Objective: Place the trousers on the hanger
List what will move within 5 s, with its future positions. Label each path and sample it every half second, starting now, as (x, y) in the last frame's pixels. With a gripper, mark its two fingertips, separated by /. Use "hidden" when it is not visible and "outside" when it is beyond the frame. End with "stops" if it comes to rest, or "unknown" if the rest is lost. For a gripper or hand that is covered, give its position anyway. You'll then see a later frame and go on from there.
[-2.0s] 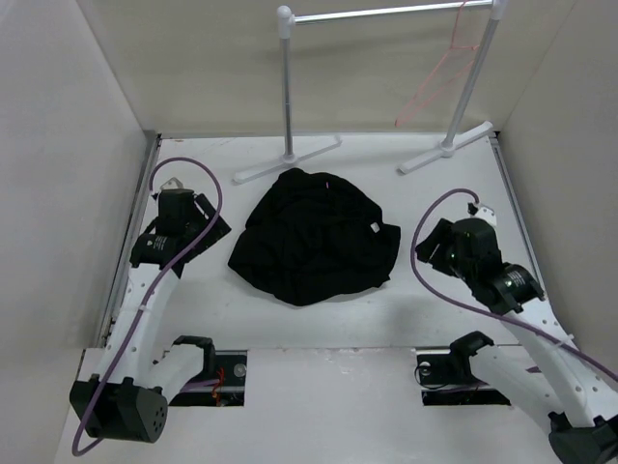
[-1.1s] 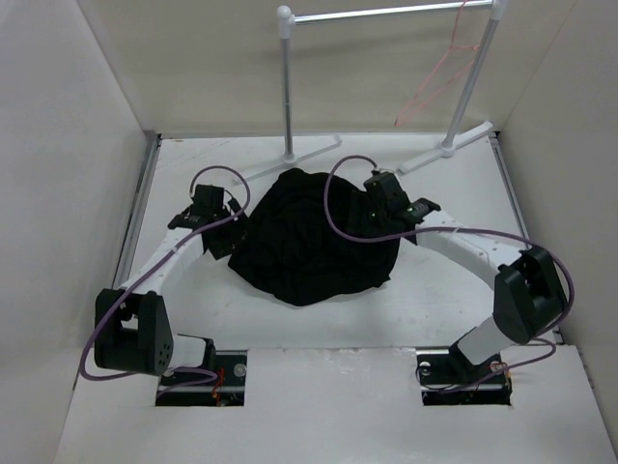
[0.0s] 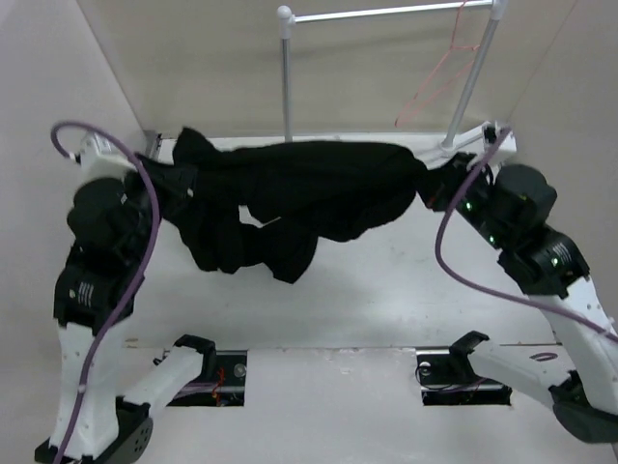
black trousers: (282, 197) (315, 267) (317, 279) (285, 258) (290, 276) (294, 276) (298, 276) (298, 276) (298, 276) (295, 275) (282, 269)
robot's left gripper: (193, 165)/(196, 163) (206, 275)/(224, 259) (244, 245)/(252, 238) (196, 160)/(199, 158) (208, 220)/(228, 211) (174, 244)/(189, 228) (187, 244)/(196, 230) (224, 246)/(240, 233) (310, 276)/(332, 273) (394, 295)/(416, 307) (384, 297)/(386, 299)
robot's right gripper: (411, 171)/(411, 171) (457, 261)/(457, 261) (438, 262)/(438, 262) (435, 258)/(435, 258) (462, 259)/(462, 259) (477, 264)/(477, 264) (467, 257)/(483, 274) (440, 220)/(449, 226) (424, 230)/(425, 231) (471, 199)/(486, 217) (469, 221)/(481, 240)

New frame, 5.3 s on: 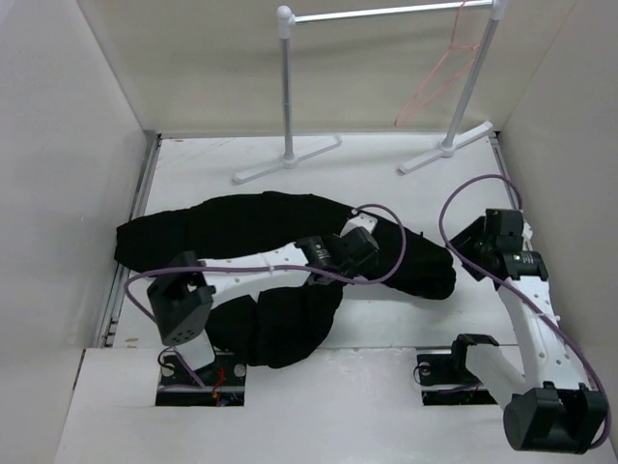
black trousers: (273, 265) (272, 265) (281, 247) (285, 260) (286, 260) (287, 261) (293, 254) (308, 245) (313, 244) (313, 244) (319, 241)
robot's left gripper: (345, 271)/(347, 272) (335, 266)/(338, 267) (328, 204)/(331, 204) (323, 293)/(328, 295) (308, 302)/(312, 304) (303, 309)/(307, 310) (308, 305)/(312, 307) (332, 290)/(351, 295) (222, 231)/(237, 216) (172, 258)/(177, 241) (180, 194)/(181, 192)
robot's right gripper: (449, 245)/(464, 263) (431, 284)/(431, 284) (441, 163)/(441, 163) (428, 288)/(439, 300) (430, 228)/(434, 231) (419, 224)/(430, 233) (433, 205)/(433, 205) (453, 176)/(463, 191) (424, 216)/(425, 217) (398, 254)/(411, 264) (396, 256)/(412, 268)

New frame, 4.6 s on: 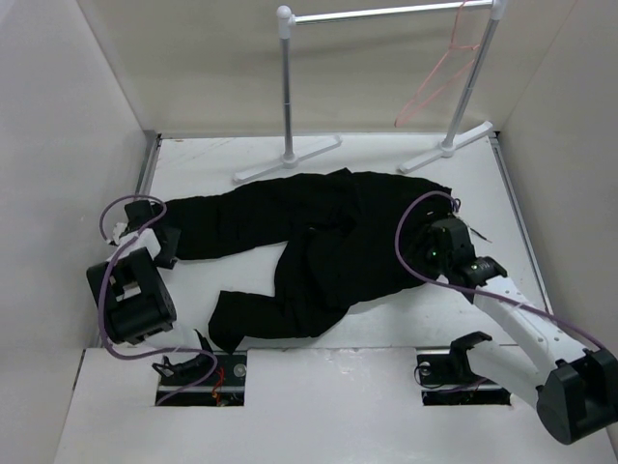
black trousers: (313, 244) (319, 240) (317, 239) (313, 240) (313, 240) (312, 238) (309, 235) (296, 244) stops
robot's left gripper: (174, 259)/(178, 242) (186, 163)/(187, 161) (149, 176)/(151, 170) (184, 236)/(193, 223) (220, 307)/(234, 295) (226, 286)/(228, 284) (179, 252)/(181, 249) (138, 252)/(139, 250) (124, 253)/(126, 251) (128, 251)/(141, 237) (152, 319)/(155, 305)
robot's right gripper: (397, 255)/(411, 265) (396, 256)/(411, 268) (392, 252)/(408, 264) (389, 256)/(391, 257) (379, 259)/(388, 263) (377, 261)/(393, 268) (405, 252)/(420, 264) (414, 252)/(428, 265) (421, 253)/(434, 267) (423, 253)/(437, 268) (414, 262)/(420, 266)

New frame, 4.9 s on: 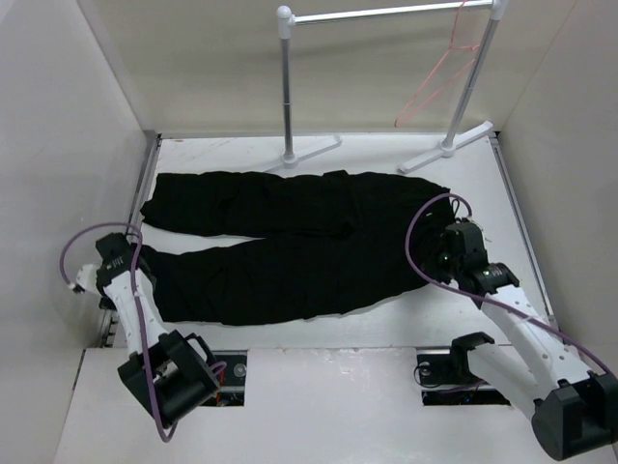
black trousers: (292, 245) (292, 245) (292, 244) (295, 238) (299, 232) (299, 221) (312, 205) (310, 204) (309, 204) (309, 206) (305, 214)
robot's left gripper: (143, 310)/(147, 298) (160, 328)/(161, 314) (158, 315)/(158, 312) (161, 294)/(162, 292) (130, 262)/(130, 259) (128, 213)/(129, 211) (153, 156)/(160, 149) (156, 216)/(167, 201) (175, 238)/(182, 216) (173, 225)/(174, 222) (153, 242)/(155, 237)
robot's right gripper: (417, 263)/(419, 264) (412, 258)/(426, 268) (424, 261)/(437, 275) (440, 272)/(441, 272) (459, 272)/(459, 272) (459, 236)/(459, 236) (442, 168)/(445, 172) (441, 190)/(442, 190) (448, 218)/(457, 235) (461, 223)/(461, 223) (473, 248)/(473, 248)

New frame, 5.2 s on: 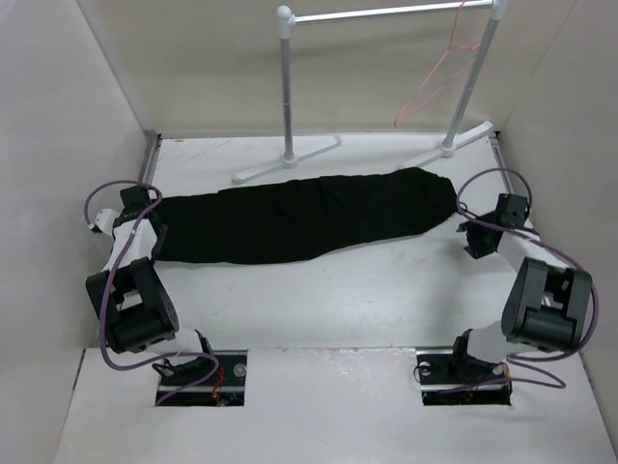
black trousers: (303, 218) (302, 219) (302, 225) (315, 233) (315, 233) (315, 233) (322, 236) (354, 250) (350, 248) (305, 252) (279, 264)
robot's left gripper: (149, 260)/(156, 242) (174, 233)/(187, 214) (208, 226)/(224, 211) (217, 240)/(234, 226) (221, 227)/(237, 213) (218, 225)/(232, 211) (210, 233)/(222, 218) (238, 262)/(254, 249) (203, 238)/(218, 219) (158, 224)/(170, 201) (157, 231)/(168, 208)
robot's right gripper: (459, 231)/(465, 246) (444, 216)/(445, 218) (457, 243)/(457, 243) (472, 259)/(472, 259) (471, 257)/(472, 260) (463, 238)/(472, 262) (465, 252)/(465, 255) (513, 215)/(513, 215) (478, 172)/(478, 172) (282, 182)/(283, 182) (250, 263)/(267, 261)

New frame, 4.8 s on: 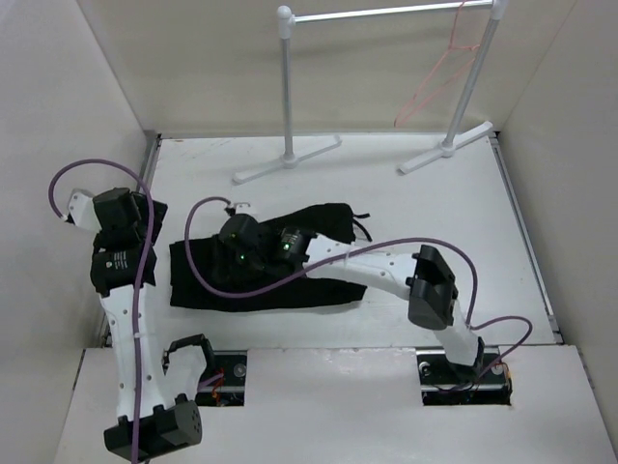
pink wire hanger: (442, 72) (442, 72) (442, 72) (442, 72) (442, 72) (442, 72) (442, 72) (442, 72) (444, 69) (433, 101) (404, 163)
robot's left gripper: (145, 230)/(156, 205) (233, 257)/(248, 243) (211, 274)/(223, 258) (239, 240)/(249, 231) (247, 287)/(257, 279) (247, 267)/(259, 257) (279, 238)/(282, 236) (287, 240)/(293, 237) (286, 236)/(300, 229) (298, 180)/(314, 171) (362, 148)/(381, 145)
robot's right gripper: (216, 271)/(236, 267) (337, 223)/(337, 223) (349, 286)/(349, 286) (326, 234)/(327, 235) (314, 219)/(314, 219) (306, 197)/(319, 206) (385, 104)/(386, 105) (414, 84)/(423, 93) (411, 88)/(411, 88) (410, 101)/(411, 102) (382, 205)/(383, 205)

